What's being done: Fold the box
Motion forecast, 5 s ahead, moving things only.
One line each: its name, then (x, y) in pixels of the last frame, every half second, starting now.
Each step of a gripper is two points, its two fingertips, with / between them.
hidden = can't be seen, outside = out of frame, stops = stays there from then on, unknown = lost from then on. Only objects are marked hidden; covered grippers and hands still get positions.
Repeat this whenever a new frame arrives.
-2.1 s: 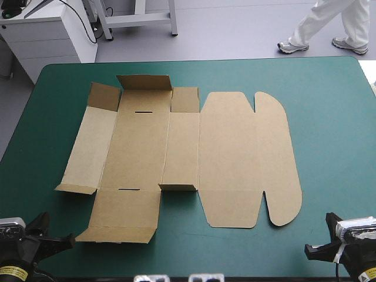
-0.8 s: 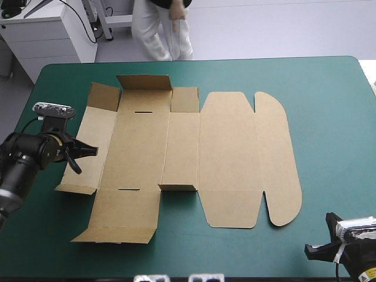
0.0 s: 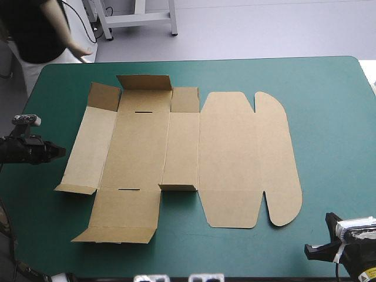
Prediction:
brown cardboard box: (185, 157) (185, 157) (185, 157) (185, 157) (187, 157) (190, 157) (186, 157) (181, 159) (193, 166) (197, 176) (205, 189)
left gripper: (62, 155)/(66, 152) (68, 158)/(71, 156) (72, 161)/(77, 158) (84, 160)/(88, 157) (97, 159)/(101, 156) (102, 159)/(104, 158) (96, 159)/(98, 158) (99, 143)/(101, 143) (129, 124)/(131, 124) (156, 115)/(158, 122) (172, 81)/(171, 125)

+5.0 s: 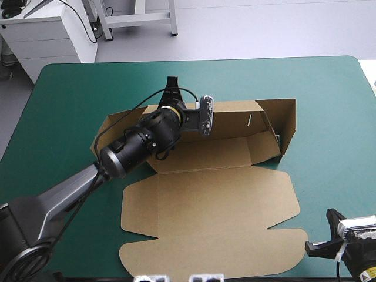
brown cardboard box: (206, 189) (199, 188) (197, 189) (197, 189) (197, 189) (197, 189) (189, 190) (181, 190) (177, 188) (180, 187) (180, 188)
left gripper: (172, 79)/(171, 125) (169, 93)/(166, 132) (170, 94)/(167, 133) (169, 93)/(166, 133) (164, 91)/(166, 138) (161, 91)/(165, 142) (160, 90)/(165, 143) (159, 89)/(164, 145) (160, 89)/(164, 145) stops
right gripper: (306, 247)/(329, 210) (306, 247)/(329, 209) (309, 227)/(332, 193) (298, 154)/(320, 131) (282, 102)/(303, 86) (267, 98)/(288, 83) (269, 111)/(290, 97) (272, 127)/(292, 112) (274, 153)/(292, 135) (277, 153)/(293, 136) (278, 132)/(296, 117)

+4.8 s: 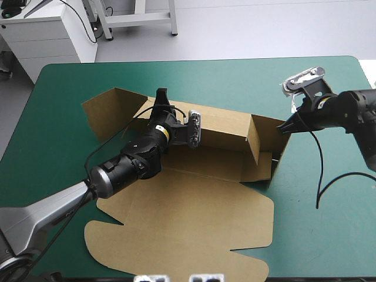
brown cardboard box: (180, 187) (181, 189) (183, 190) (183, 190) (183, 190) (182, 189) (184, 190) (180, 190) (175, 189) (170, 187) (167, 189)
right gripper: (277, 129)/(296, 113) (279, 139)/(297, 123) (280, 148)/(297, 134) (282, 140)/(299, 125) (273, 117)/(294, 102) (269, 127)/(290, 114) (277, 129)/(286, 123) (285, 147)/(294, 140) (285, 167)/(289, 158) (275, 181)/(271, 167) (256, 193)/(251, 172)

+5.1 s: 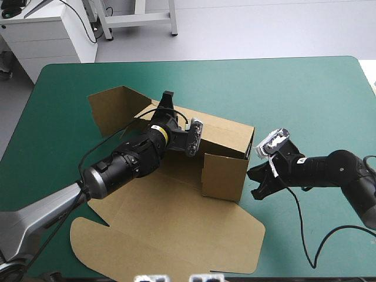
brown cardboard box: (166, 189) (167, 188) (171, 189) (182, 190) (192, 191) (197, 189) (200, 186) (202, 185) (204, 185) (205, 187) (206, 184)
left gripper: (169, 92)/(162, 149) (170, 91)/(159, 149) (169, 89)/(161, 150) (166, 89)/(167, 152) (166, 87)/(170, 153) (167, 85)/(169, 152) (168, 85)/(166, 151) (168, 88)/(165, 154) (165, 97)/(168, 165) (168, 101)/(176, 169) (176, 105)/(183, 169)
right gripper: (253, 195)/(247, 173) (249, 194)/(241, 176) (243, 189)/(238, 171) (242, 178)/(243, 158) (238, 170)/(243, 150) (236, 161)/(244, 144) (234, 151)/(249, 137) (234, 145)/(251, 133) (232, 144)/(250, 132) (230, 146)/(248, 134) (225, 134)/(243, 123)

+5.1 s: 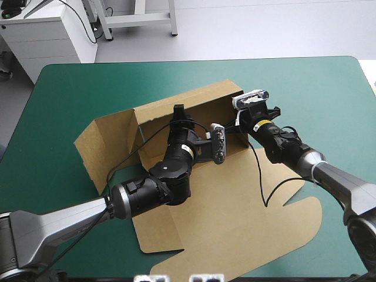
brown cardboard box: (207, 182) (216, 182) (226, 182) (241, 177) (244, 176) (241, 176) (245, 183) (247, 187) (248, 188) (249, 188) (250, 182)
left gripper: (179, 106)/(184, 169) (134, 87)/(162, 148) (87, 73)/(137, 128) (66, 92)/(113, 126) (100, 123)/(109, 155) (99, 156)/(109, 195) (95, 169)/(108, 212) (93, 176)/(107, 221) (94, 177)/(108, 221) (95, 178)/(108, 223) (95, 176)/(108, 220)
right gripper: (223, 130)/(241, 119) (226, 121)/(243, 111) (232, 110)/(249, 103) (246, 98)/(262, 93) (245, 101)/(260, 97) (243, 106)/(259, 104) (245, 113)/(264, 114) (248, 105)/(266, 108) (250, 98)/(266, 100) (248, 111)/(266, 113) (249, 113)/(268, 115)

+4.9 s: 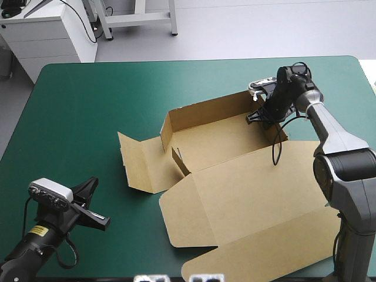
brown cardboard box: (250, 188) (251, 163) (252, 148) (253, 141) (254, 136) (252, 142) (253, 153) (253, 157) (248, 159) (240, 159) (235, 159)
left gripper: (96, 179)/(109, 224) (92, 170)/(107, 207) (99, 155)/(113, 183) (113, 136)/(123, 155) (128, 119)/(135, 129) (147, 111)/(151, 117) (163, 104)/(164, 108) (165, 102)/(166, 106) (163, 101)/(165, 106) (159, 101)/(164, 107) (156, 101)/(163, 107)
right gripper: (247, 120)/(266, 122) (256, 93)/(275, 92) (263, 79)/(282, 75) (270, 72)/(287, 68) (274, 67)/(291, 62) (268, 71)/(284, 67) (259, 79)/(276, 75) (253, 84)/(270, 80) (245, 86)/(262, 82) (235, 88)/(252, 83) (229, 89)/(246, 84)

